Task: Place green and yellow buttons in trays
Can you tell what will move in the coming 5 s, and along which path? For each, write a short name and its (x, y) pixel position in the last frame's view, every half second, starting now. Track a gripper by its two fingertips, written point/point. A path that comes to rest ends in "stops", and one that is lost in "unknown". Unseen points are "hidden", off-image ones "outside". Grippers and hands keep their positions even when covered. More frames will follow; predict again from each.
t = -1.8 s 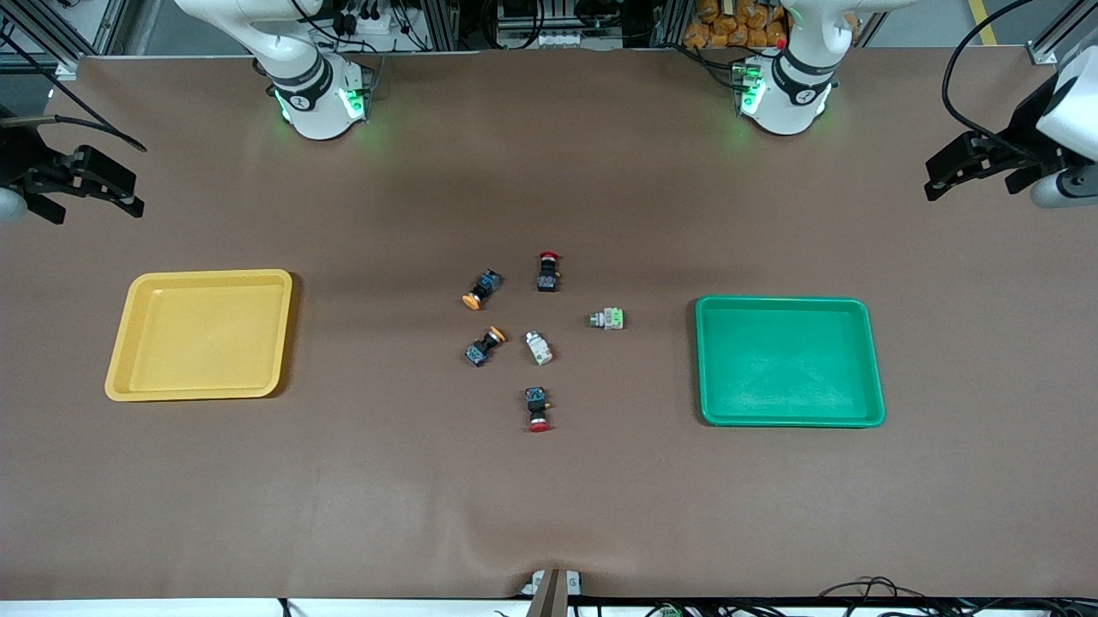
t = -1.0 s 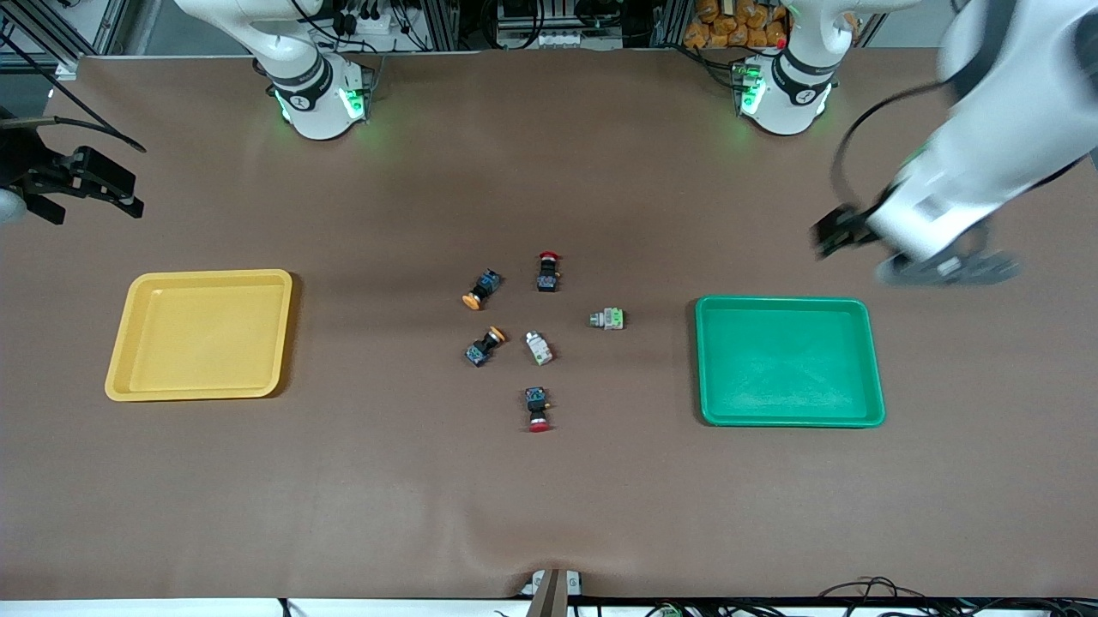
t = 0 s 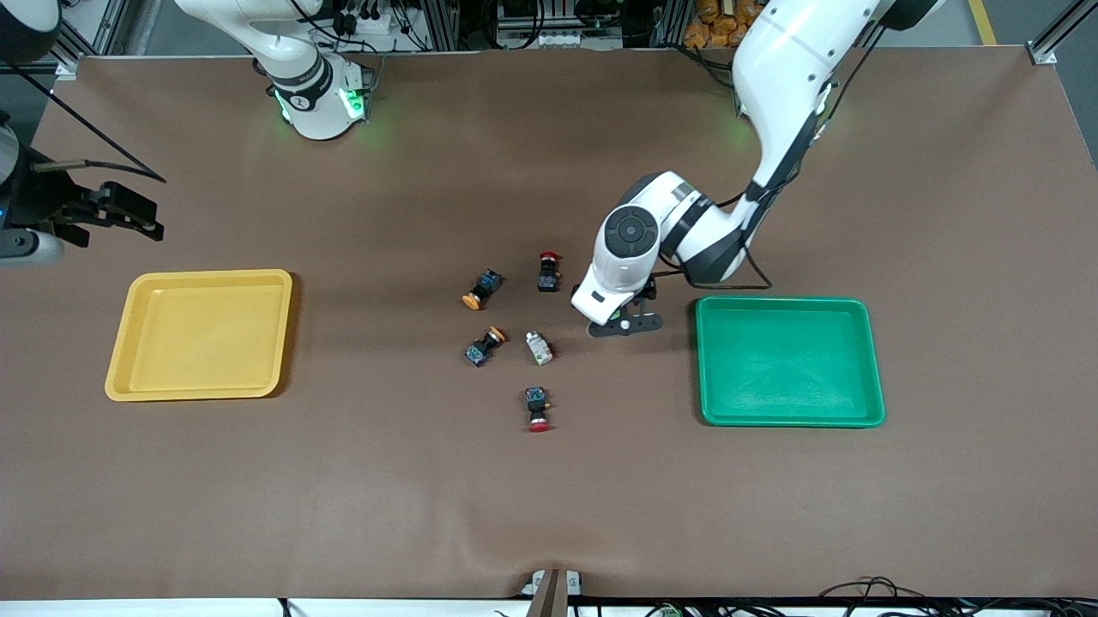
green button with white body: (539, 348) (539, 348) (539, 348) (539, 348) (539, 348) (539, 348) (539, 348) hidden hidden (583, 363) (681, 361)
robot's left gripper: (588, 307)/(632, 301) (583, 320)/(626, 315) (596, 323)/(626, 319) (736, 355)/(770, 348) (793, 362)/(825, 355) (732, 367)/(780, 358) (575, 343)/(619, 331) (531, 355)/(570, 337) (529, 356)/(560, 342) (566, 369)/(581, 363) (719, 388)/(734, 382)
robot's right gripper: (91, 240)/(159, 234) (123, 273)/(186, 268) (108, 273)/(172, 273) (157, 263)/(214, 279) (224, 257)/(278, 281) (292, 277)/(342, 302) (361, 296)/(404, 320) (412, 292)/(450, 319) (418, 295)/(456, 321) (438, 295)/(474, 322) (457, 289)/(491, 317)

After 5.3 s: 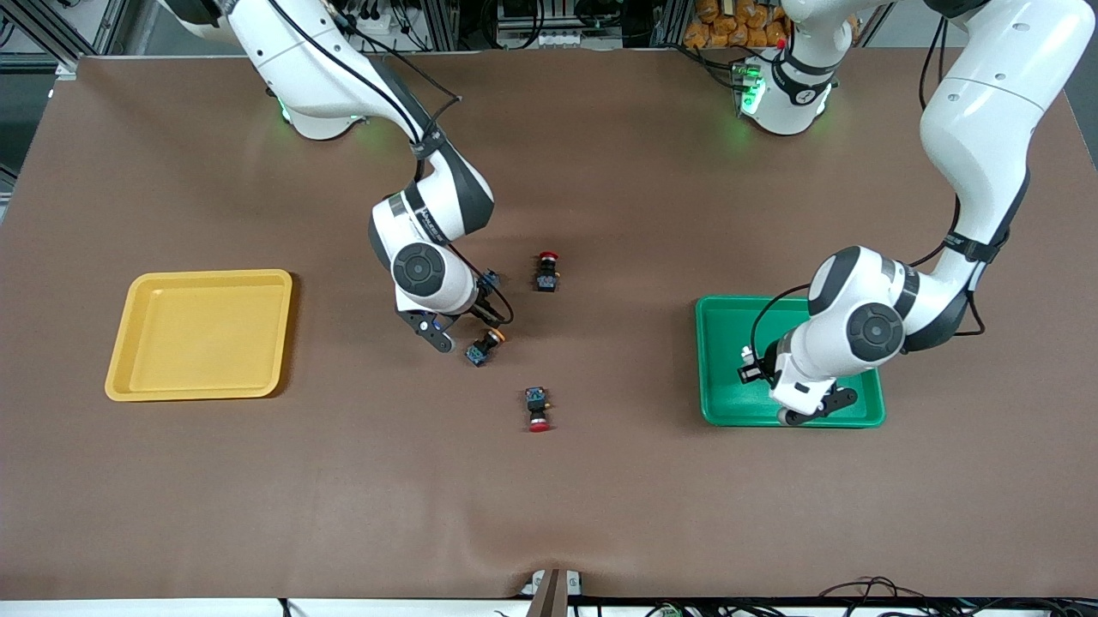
yellow button with dark body: (482, 290) (482, 290) (456, 288) (382, 283) (296, 292) (215, 304) (187, 313) stops
robot's left gripper: (747, 376)/(762, 370) (761, 382)/(793, 368) (840, 347)/(898, 323) (899, 275)/(972, 258) (962, 236)/(1038, 227) (956, 215)/(1032, 206) (954, 215)/(1030, 206) (954, 215)/(1030, 206) (953, 212)/(1029, 203) (946, 207)/(1023, 199) (944, 206)/(1020, 197)
robot's right gripper: (459, 287)/(492, 315) (470, 287)/(492, 305) (445, 289)/(458, 298) (373, 288)/(388, 295) (287, 299)/(303, 303) (206, 313)/(222, 314) (183, 325)/(197, 323) (177, 327)/(192, 324) (165, 331)/(202, 323) (165, 324)/(202, 318) (221, 316)/(261, 318)

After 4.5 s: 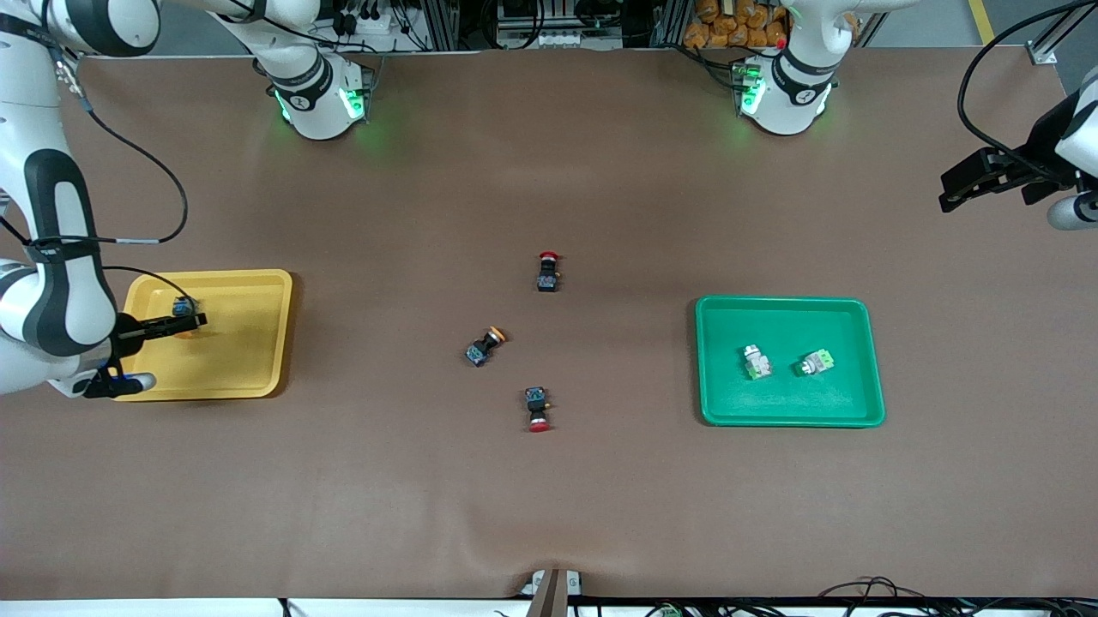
yellow button with dark body: (486, 346) (486, 346) (486, 346) (486, 346) (486, 346) (485, 346) (484, 344) (469, 342) (412, 342) (341, 341) (277, 337)
robot's right gripper: (166, 323)/(204, 318) (225, 316)/(265, 318) (302, 303)/(347, 317) (388, 306)/(428, 331) (445, 324)/(478, 354) (459, 337)/(490, 367) (462, 334)/(489, 360) (467, 339)/(480, 353) (401, 335)/(417, 347) (328, 343)/(347, 352) (252, 341)/(272, 346)

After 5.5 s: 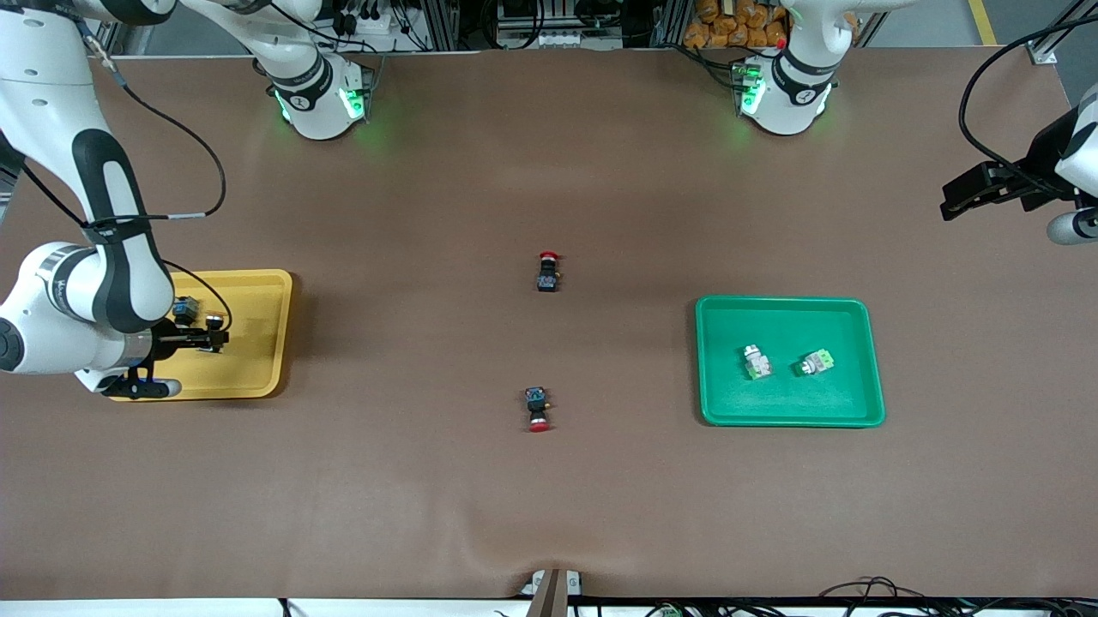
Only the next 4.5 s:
robot's right gripper: (206, 336)/(225, 337) (223, 335)/(241, 335) (212, 338)/(246, 338) (186, 362)/(230, 357) (122, 384)/(177, 374) (63, 330)/(131, 313) (36, 234)/(109, 225) (67, 215)/(136, 209) stops

